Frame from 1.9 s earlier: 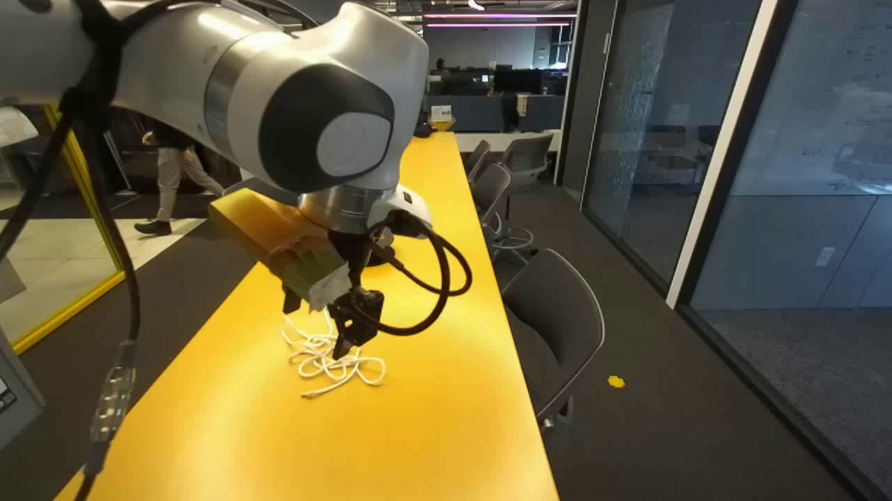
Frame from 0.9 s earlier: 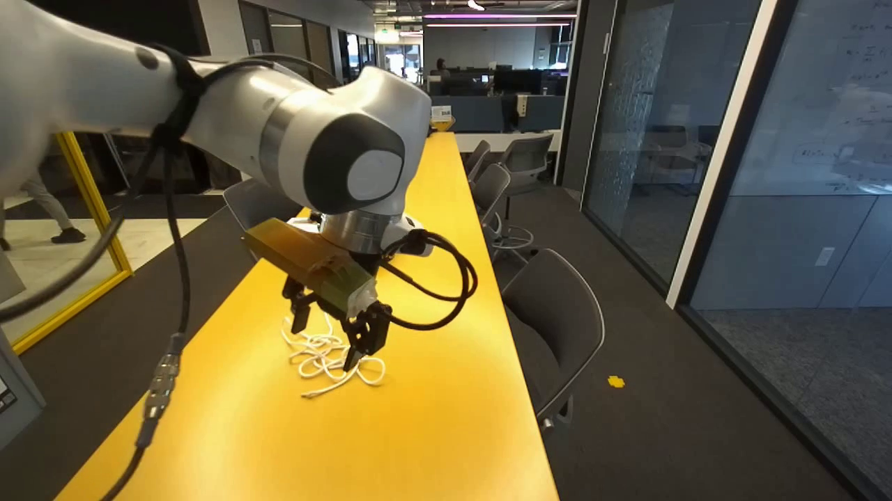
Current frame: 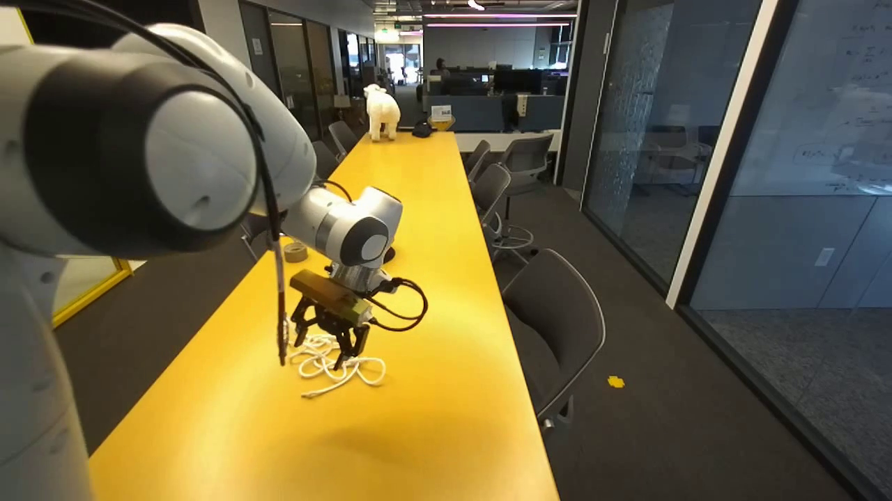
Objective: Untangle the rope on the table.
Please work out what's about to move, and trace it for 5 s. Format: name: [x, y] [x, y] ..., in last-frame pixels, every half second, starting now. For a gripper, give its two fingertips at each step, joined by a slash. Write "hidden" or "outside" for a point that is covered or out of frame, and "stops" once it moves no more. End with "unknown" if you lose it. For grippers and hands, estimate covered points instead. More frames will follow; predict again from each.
white rope: [339, 367] [339, 367] [339, 367] [339, 367] [339, 367] [339, 367] [339, 367] [339, 367] [347, 369] [377, 374] [407, 379]
white rope: [326, 354] [326, 354] [326, 354] [326, 354] [326, 354] [326, 354] [327, 354] [327, 355] [334, 357] [356, 364] [379, 371]
gripper: [337, 369]/[300, 348] [318, 359]/[291, 335] [328, 355]/[305, 335] [326, 361]/[307, 345] [338, 345]/[319, 330] [337, 352]/[318, 339] [336, 354]/[318, 342] [337, 356]/[321, 345] [331, 357]/[325, 353] [340, 359]/[338, 358] [401, 354]/[399, 354]

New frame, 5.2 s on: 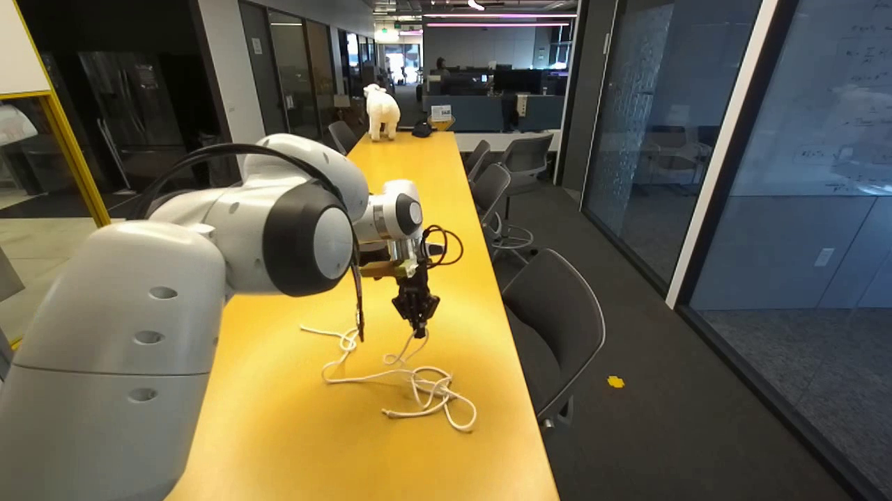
white rope: [420, 381] [429, 350] [439, 319] [447, 292] [466, 267] [488, 255] [489, 291] [483, 322] [452, 333] [421, 344] [383, 336]
white rope: [387, 374] [393, 371] [399, 367] [399, 363] [401, 363] [406, 365] [406, 366] [407, 368] stops
gripper: [423, 338]/[420, 338] [447, 283]/[444, 282] [446, 226]/[444, 225] [452, 180]/[451, 179] [479, 138]/[478, 136] [514, 102]/[514, 100] [533, 161]/[534, 159] [499, 242]/[499, 241] [454, 273]/[454, 272] [401, 275]/[399, 275] [356, 254]/[354, 254]

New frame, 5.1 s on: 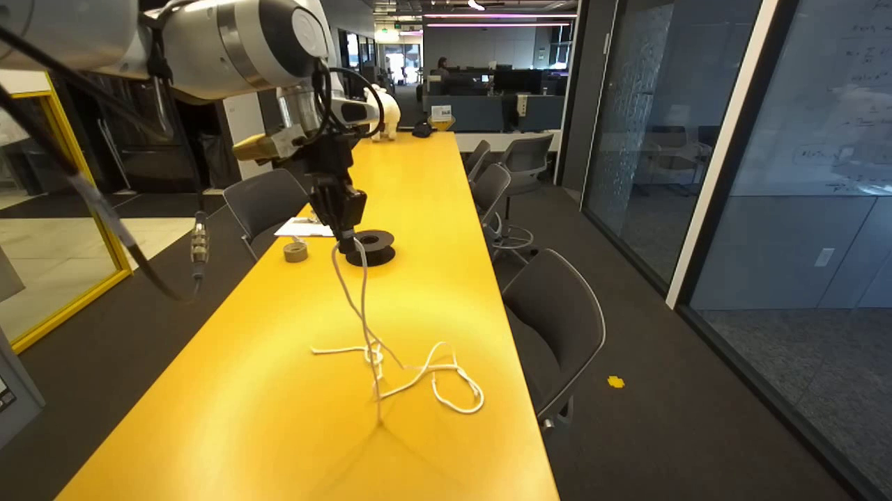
white rope: [378, 334] [382, 352] [400, 380] [420, 409] [439, 437] [439, 437] [438, 438] [437, 438] [433, 432] [438, 429] [442, 427]
gripper: [352, 251]/[351, 251] [369, 265]/[367, 265] [430, 326]/[428, 326] [475, 388]/[473, 387] [497, 421]/[495, 420] [508, 418]/[507, 417] [524, 436]/[514, 419] [506, 413]/[483, 382] [479, 389]/[451, 368] [533, 386]/[503, 367] [501, 369]/[470, 353]

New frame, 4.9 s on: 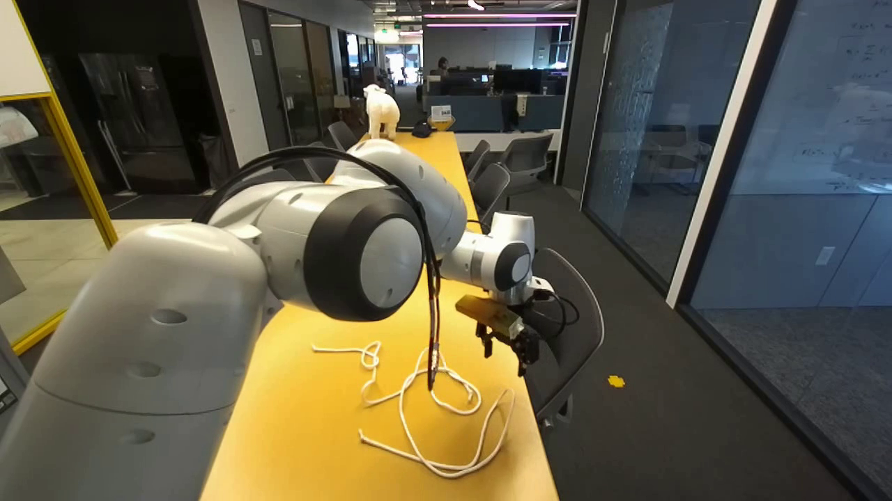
white rope: [404, 377] [404, 377] [404, 377] [404, 377] [404, 377] [404, 376] [404, 376] [401, 360] [398, 342] [399, 317] [413, 268]
gripper: [521, 375]/[489, 359] [459, 358]/[427, 345] [431, 358]/[400, 347] [428, 360]/[399, 349] [434, 358]/[404, 348] [433, 357]/[408, 349] [426, 359]/[418, 356] [424, 359]/[422, 358] [420, 326]/[419, 326] [424, 244]/[422, 243] [424, 167]/[423, 166]

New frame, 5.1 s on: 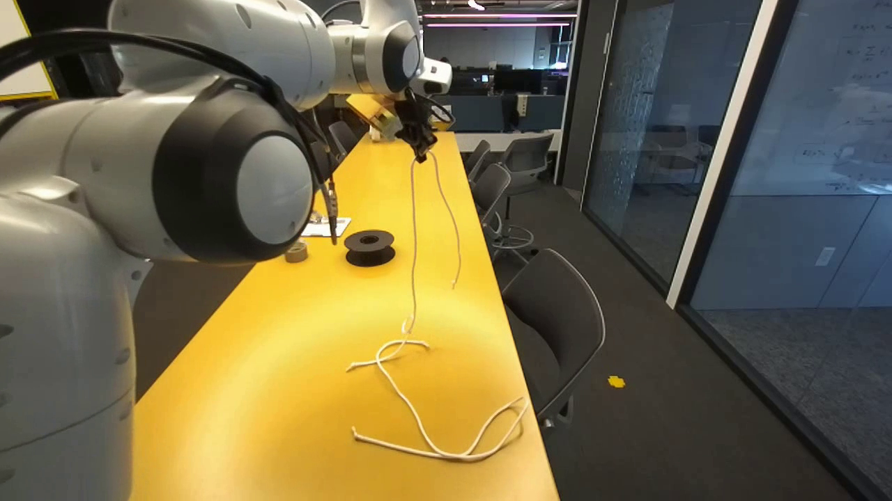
white rope: [415, 262] [407, 239] [412, 220] [399, 227] [366, 263] [353, 285] [339, 307] [319, 323] [319, 348] [327, 371] [332, 380]
gripper: [424, 161]/[423, 160] [419, 123]/[418, 122] [416, 89]/[415, 88] [396, 98]/[395, 96] [354, 161]/[354, 160] [337, 211]/[336, 210] [312, 243]/[311, 242] [280, 242]/[279, 241] [278, 279]/[277, 278] [299, 330]/[298, 329] [305, 379]/[304, 378]

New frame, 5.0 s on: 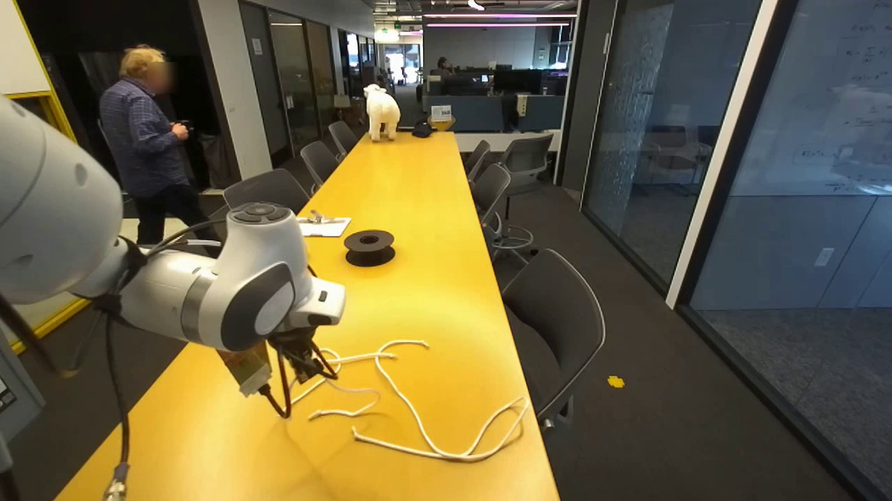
white rope: [332, 380] [327, 392] [326, 406] [318, 409] [320, 396] [323, 401] stops
gripper: [305, 379]/[304, 378] [317, 425]/[316, 423] [306, 460]/[304, 458] [286, 451]/[285, 450] [298, 422]/[297, 421] [307, 439]/[305, 437] [304, 458]/[302, 457] [315, 460]/[313, 458] [323, 466]/[312, 453] [337, 470]/[312, 438] [348, 460]/[322, 427]

